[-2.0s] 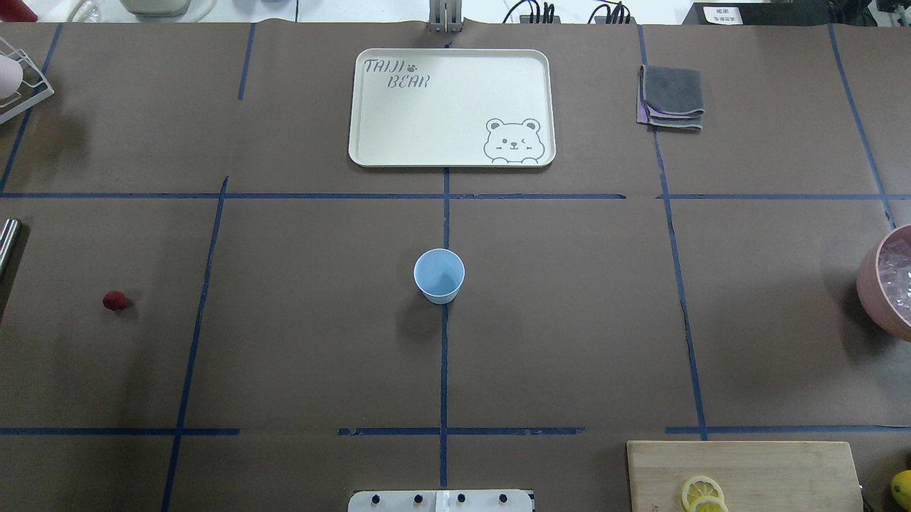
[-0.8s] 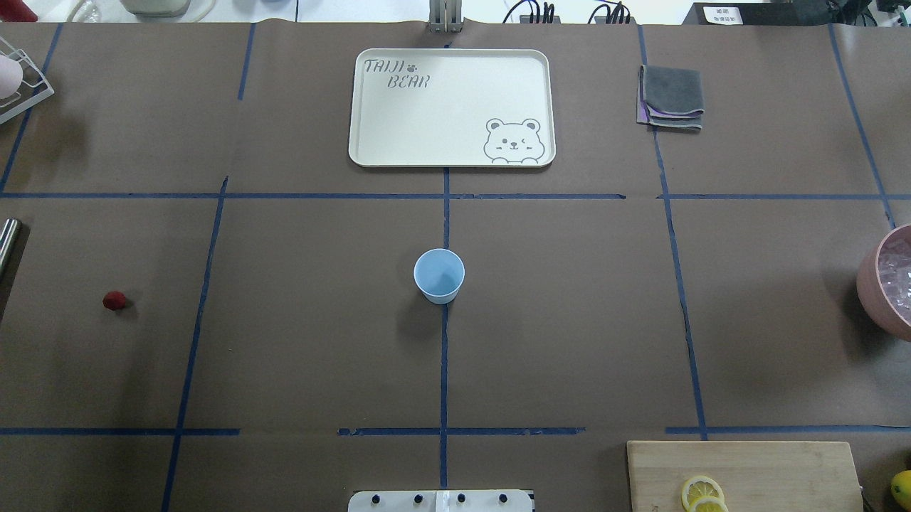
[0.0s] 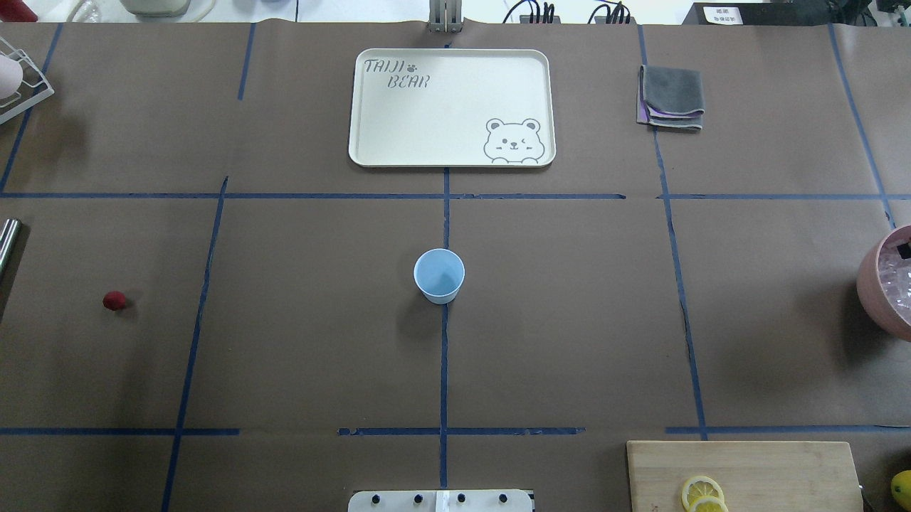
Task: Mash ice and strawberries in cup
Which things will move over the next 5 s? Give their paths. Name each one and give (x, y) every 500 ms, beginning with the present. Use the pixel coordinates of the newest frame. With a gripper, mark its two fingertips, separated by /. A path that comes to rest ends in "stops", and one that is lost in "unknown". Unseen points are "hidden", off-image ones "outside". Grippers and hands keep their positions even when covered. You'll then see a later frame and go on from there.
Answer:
clear ice cube: (904, 273) (904, 273) (904, 273) (906, 274) (897, 245) (850, 187) (710, 186) (503, 234) hidden hidden (443, 283)
robot's right gripper: (901, 254)/outside (901, 266)/outside (901, 275)/outside (910, 275)/outside (896, 240)/(908, 236) (852, 177)/(865, 173) (697, 179)/(710, 177) (495, 230)/(510, 229) (423, 266)/(438, 265) (419, 272)/(455, 268) (436, 250)/(495, 244)

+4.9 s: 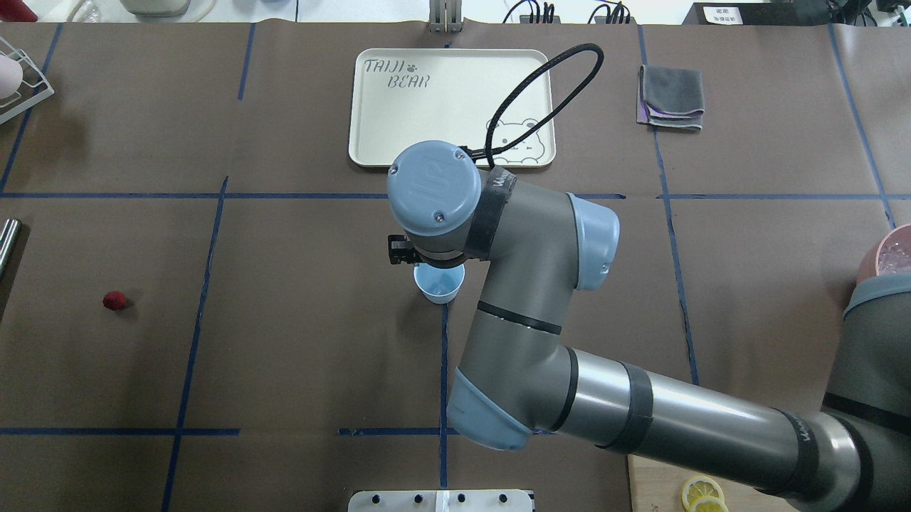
robot's right gripper: (423, 258)/(481, 252) (572, 212)/(632, 198) (777, 214)/(829, 192) (897, 267)/outside outside outside outside outside outside outside (888, 181)/(902, 177)

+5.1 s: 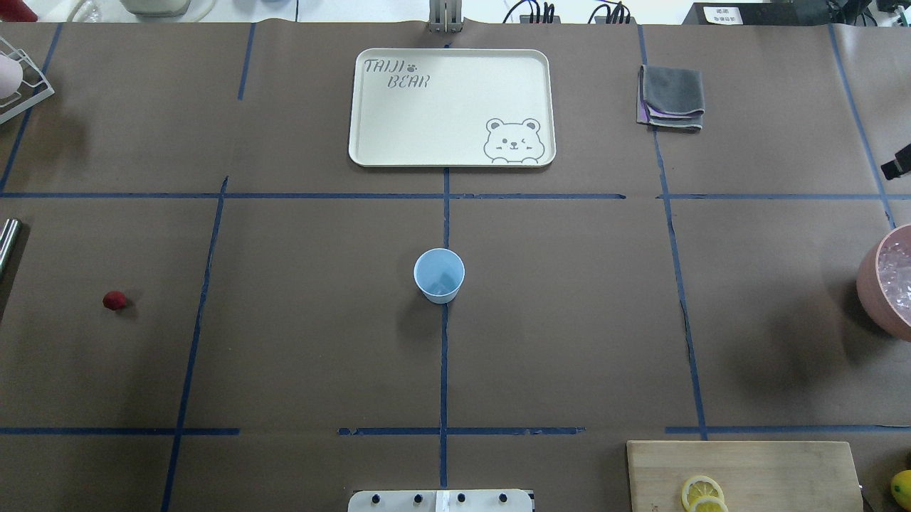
clear ice cube: (893, 179) (719, 168) (545, 208) (443, 252) (435, 273) (430, 286) stops
robot's right gripper: (880, 174)/(894, 170) (714, 158)/(728, 156) (518, 206)/(533, 206) (440, 250)/(454, 250) (425, 262)/(455, 262) (410, 260)/(469, 260) (470, 205)/(530, 205) (628, 152)/(687, 144) (831, 175)/(881, 155) outside outside

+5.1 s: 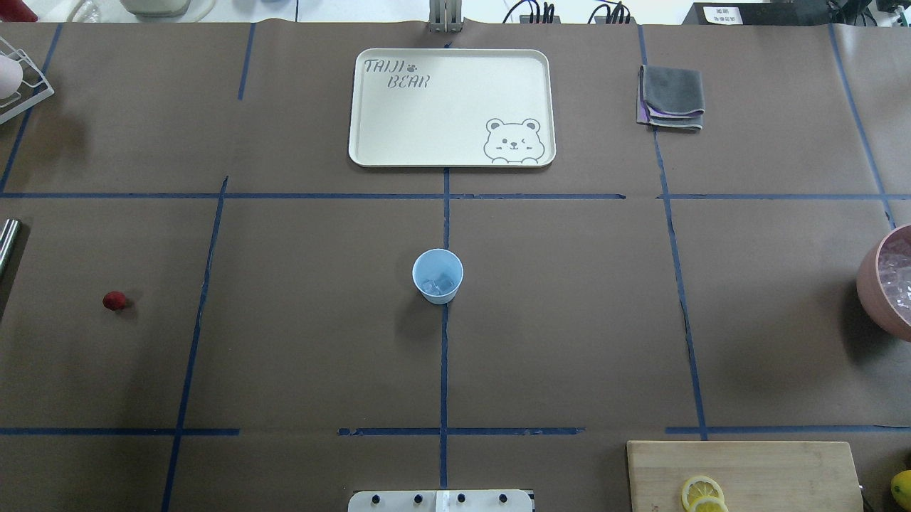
robot's right gripper: outside outside outside outside outside (882, 206)/(896, 204) (754, 170)/(769, 171) (566, 193)/(581, 194) (418, 238)/(433, 240) (412, 261)/(427, 263) (418, 265)/(444, 268)

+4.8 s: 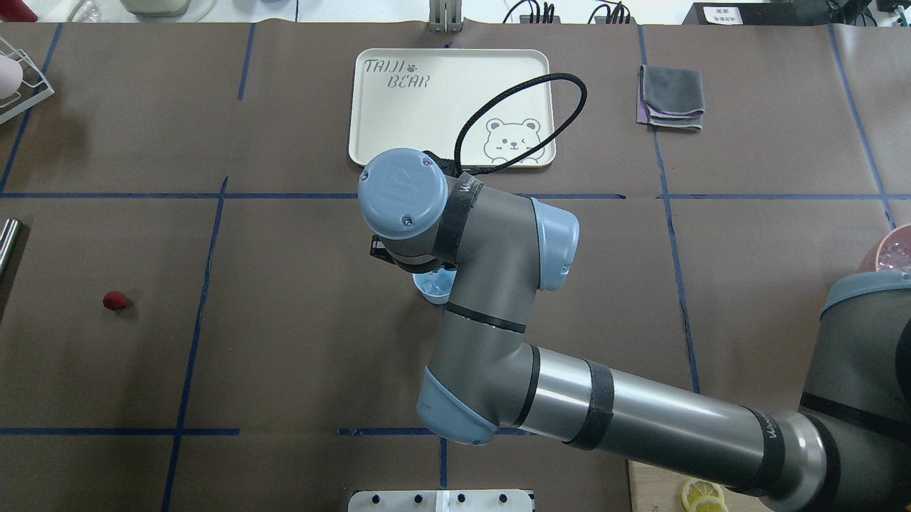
robot's left gripper: outside outside outside outside outside outside outside outside/(37, 204) (58, 258)/(111, 261) (79, 288)/(131, 291) (88, 299)/(137, 302)
robot's right gripper: (417, 264)/(433, 266) (409, 264)/(456, 269) (422, 232)/(481, 235) (576, 156)/(638, 153) (818, 142)/(875, 125) outside outside stops

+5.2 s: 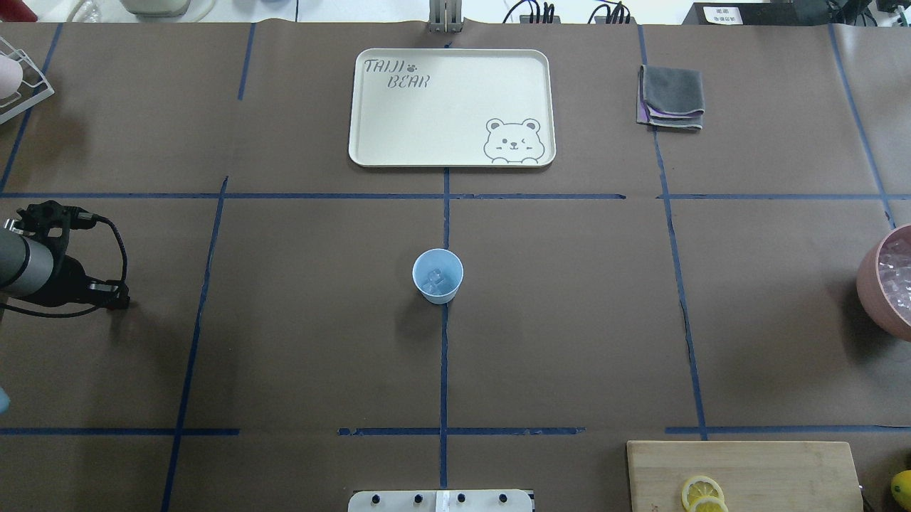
red strawberry: (115, 300) (117, 294) (176, 280) (243, 264) (367, 256) (429, 253) (444, 281) stops
robot's left gripper: (102, 301)/(131, 303) (112, 298)/(130, 299) (123, 279)/(144, 279) (226, 263)/(248, 263) (366, 259)/(388, 257) (421, 257)/(442, 254) (411, 257)/(461, 249) (398, 257)/(459, 249) (296, 238)/(356, 241) (96, 204)/(155, 216) outside

